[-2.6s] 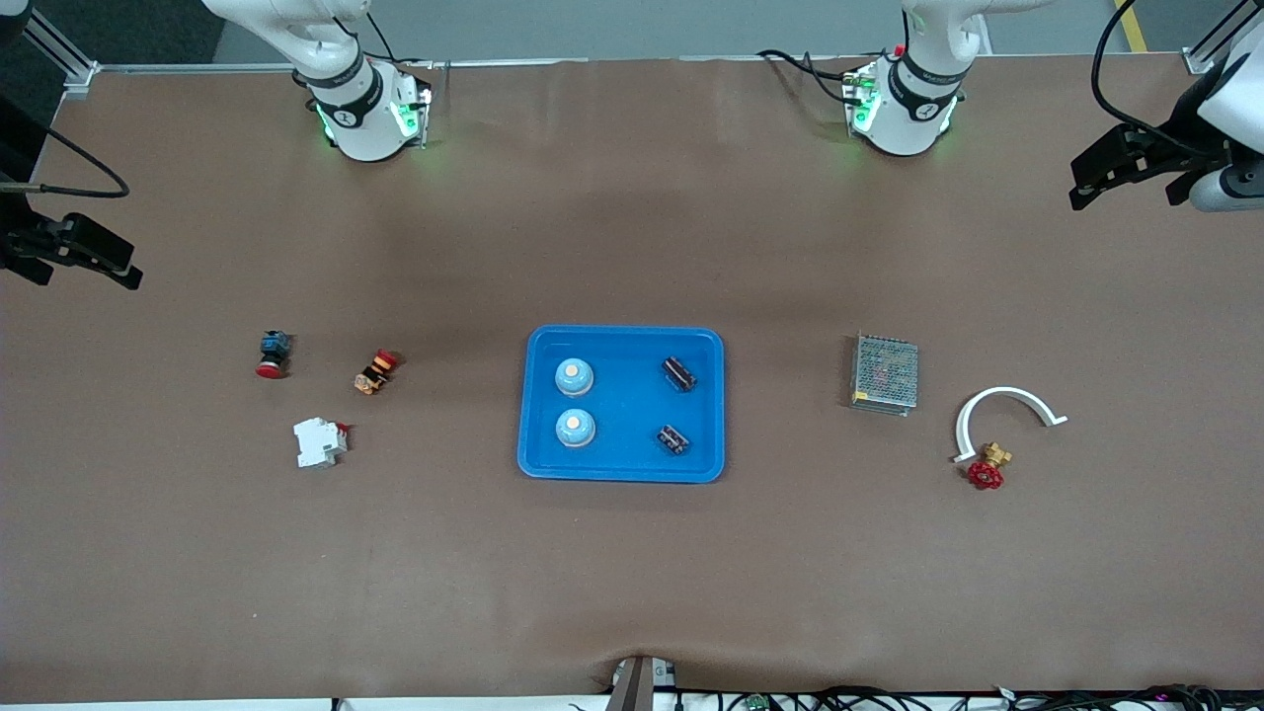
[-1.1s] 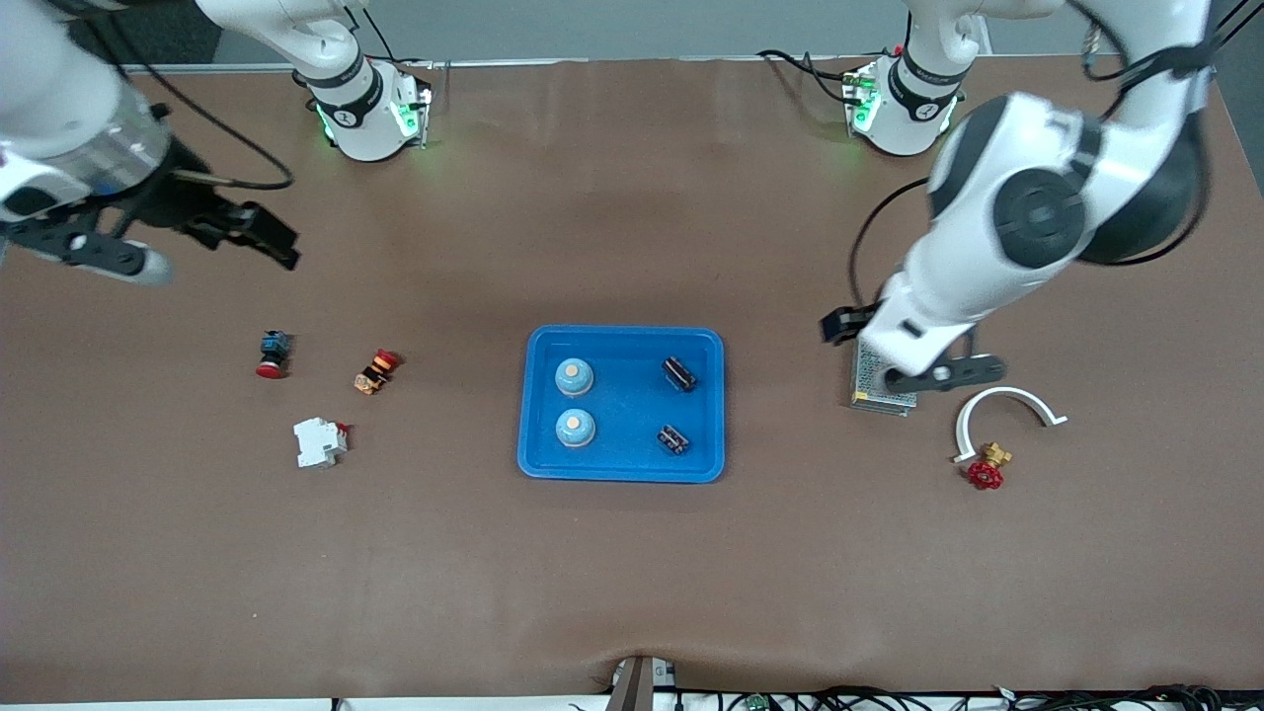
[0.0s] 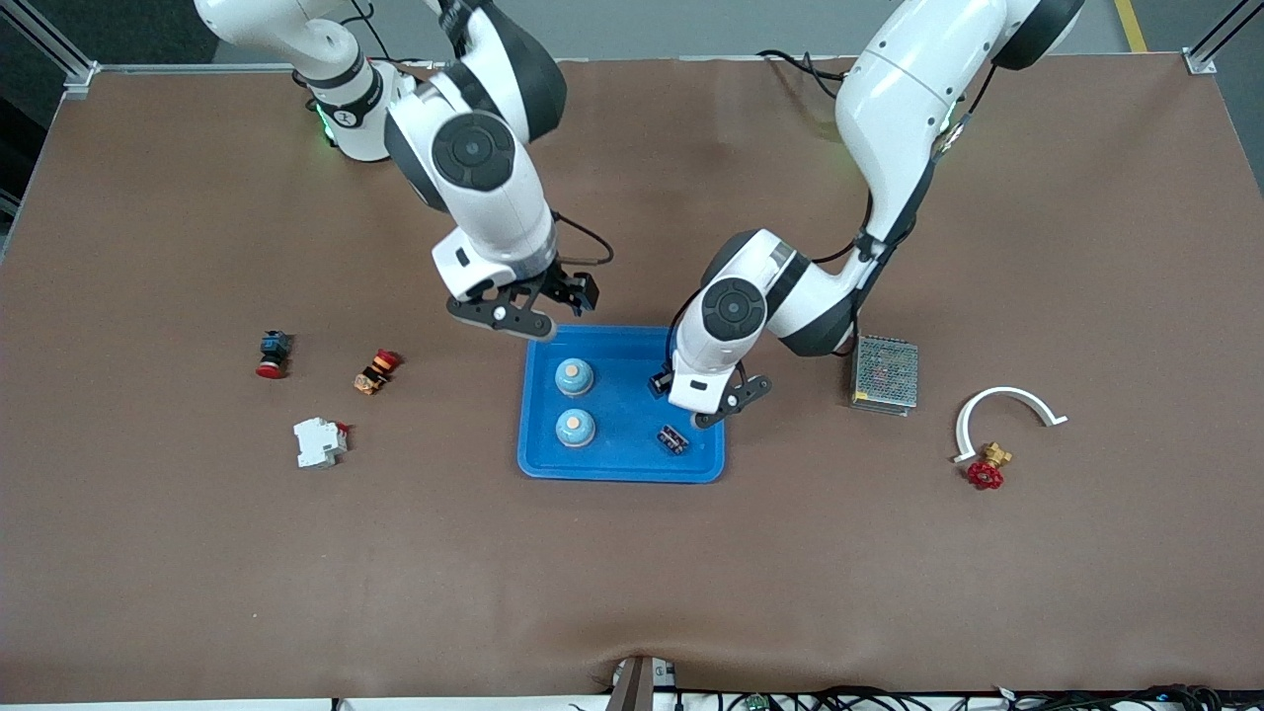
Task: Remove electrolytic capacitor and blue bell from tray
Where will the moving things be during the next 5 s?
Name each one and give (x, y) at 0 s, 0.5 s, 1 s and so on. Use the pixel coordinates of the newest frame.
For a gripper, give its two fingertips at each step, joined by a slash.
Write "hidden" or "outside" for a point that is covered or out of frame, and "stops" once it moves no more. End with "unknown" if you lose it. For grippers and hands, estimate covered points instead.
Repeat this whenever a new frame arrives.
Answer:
robot's left gripper: (664, 389)/(701, 367) (665, 379)/(690, 363) (671, 381)/(684, 372) (728, 393)/(743, 384) (860, 413)/(876, 404) (1001, 419)/(1017, 411) (1055, 420)/(1070, 414) (1033, 432)/(1048, 426) (1020, 438)/(1051, 425) (1022, 443)/(1071, 425) (940, 448)/(986, 424)
robot's right gripper: (515, 294)/(575, 307) (550, 332)/(607, 339) (549, 359)/(603, 356) (541, 377)/(594, 370) (546, 376)/(598, 369) (549, 382)/(599, 374) (547, 385)/(597, 376) (548, 386)/(598, 378) (556, 388)/(592, 382) (559, 388)/(592, 382) (540, 379)/(576, 370)

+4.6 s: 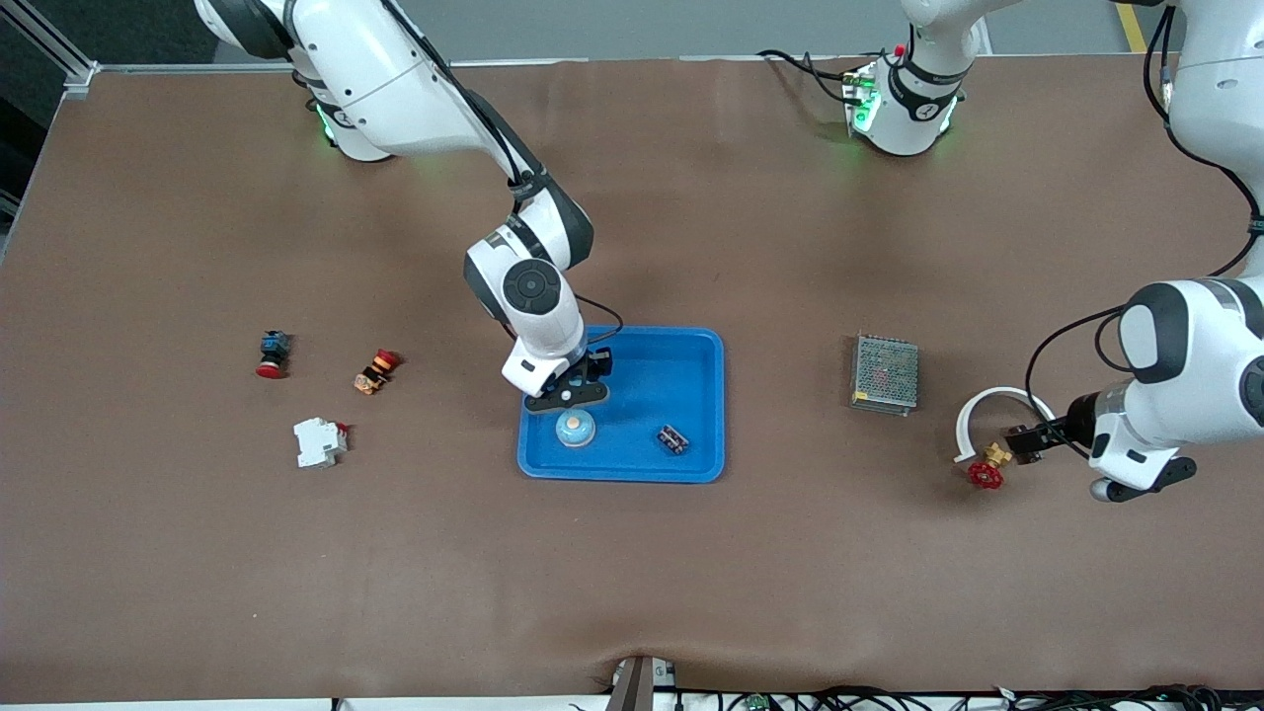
blue bell: hidden hidden hidden (267, 413) (228, 436) (247, 450) (257, 458) (261, 462) (261, 462) (261, 462) hidden
robot's left gripper: (1012, 443)/(1061, 425) (920, 449)/(965, 422) (804, 458)/(844, 428) (708, 465)/(737, 439) (659, 451)/(686, 428) (658, 445)/(678, 429) (665, 446)/(679, 434) (759, 434)/(775, 421) (903, 442)/(919, 430) (994, 444)/(1011, 433) (1012, 387)/(1029, 377)
robot's right gripper: (559, 386)/(593, 380) (522, 380)/(558, 369) (386, 405)/(422, 381) (231, 433)/(261, 401) (214, 456)/(240, 424) (237, 469)/(260, 438) (246, 479)/(268, 448) (252, 482)/(273, 451) (246, 488)/(278, 444) (224, 500)/(261, 455) (244, 489)/(292, 456)

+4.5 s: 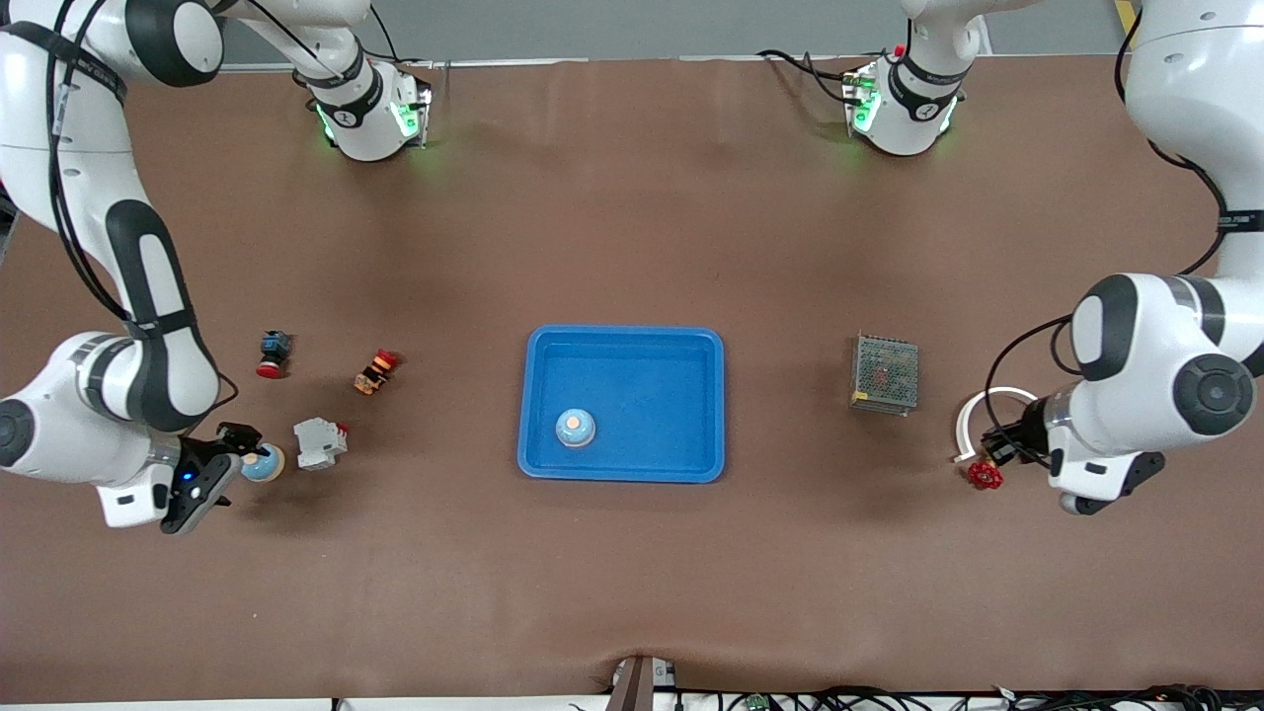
robot's left gripper: (989, 445)/(1006, 434) (1014, 391)/(1031, 381) (976, 360)/(991, 351) (971, 355)/(986, 347) (972, 377)/(1013, 354) (1012, 410)/(1062, 383) (1023, 411)/(1082, 384) (1045, 378)/(1114, 353) (1056, 325)/(1135, 309) (1059, 254)/(1147, 245) (1061, 243)/(1148, 235)
robot's right gripper: (227, 499)/(263, 454) (239, 490)/(287, 455) (320, 467)/(377, 453) (425, 438)/(483, 436) (487, 430)/(545, 435) (527, 429)/(581, 436) (539, 427)/(592, 432) (540, 431)/(591, 435) (545, 428)/(596, 431) stops

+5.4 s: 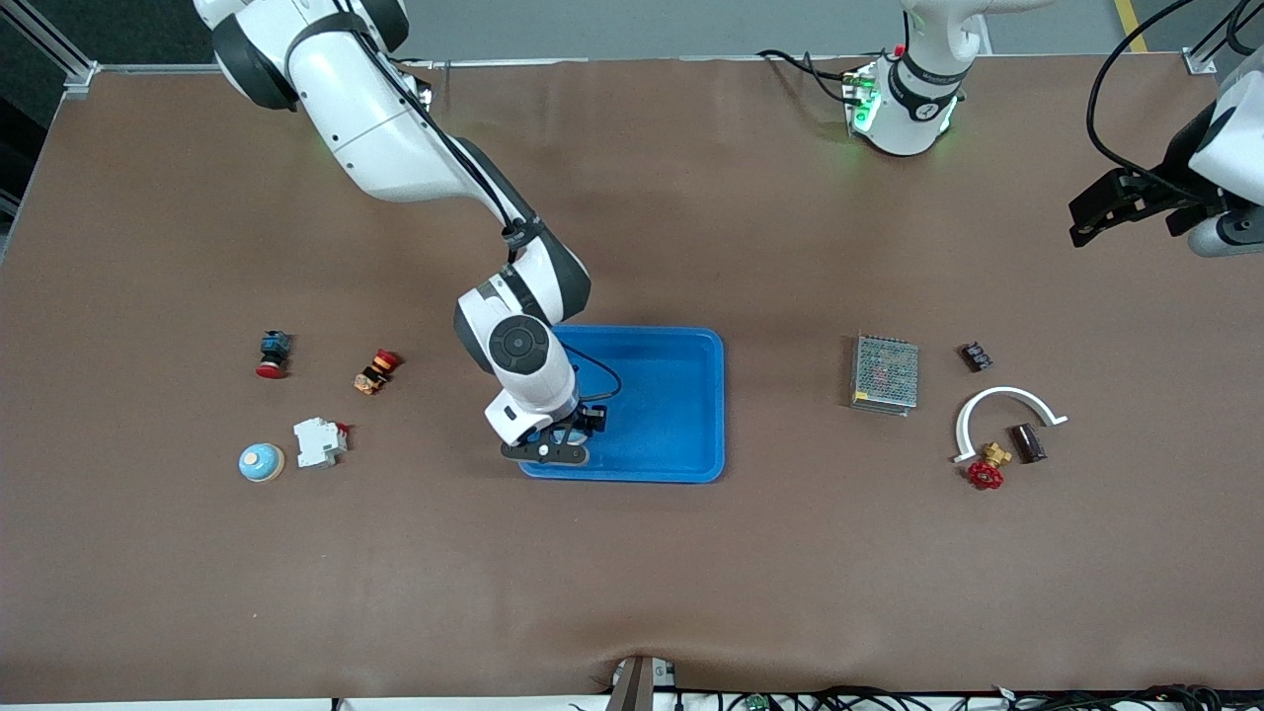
blue bell: (575, 427) (543, 383) (447, 373) (340, 369) (265, 365) (288, 357) (302, 351) (316, 351) (329, 355) stops
robot's right gripper: (553, 429)/(589, 432) (521, 380)/(561, 382) (393, 352)/(440, 343) (281, 365)/(326, 347) (241, 375)/(279, 355) (272, 365)/(306, 345) (284, 359)/(316, 340) (298, 361)/(330, 343) (312, 367)/(342, 350) stops

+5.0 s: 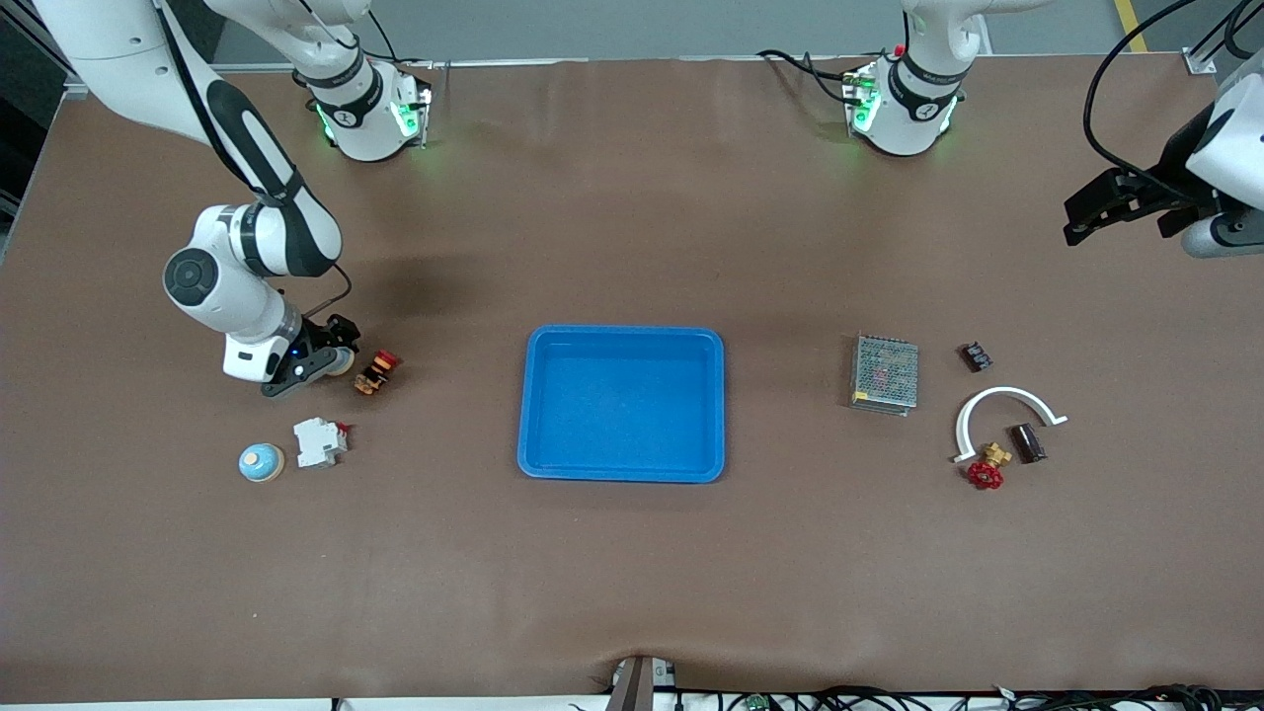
robot's right gripper: (308, 374)/(352, 349) (278, 374)/(327, 350) (208, 373)/(268, 348) (104, 369)/(182, 351) (51, 365)/(135, 366) (32, 353)/(116, 356) (73, 306)/(150, 309) (72, 312)/(150, 315) (81, 324)/(158, 327) stops

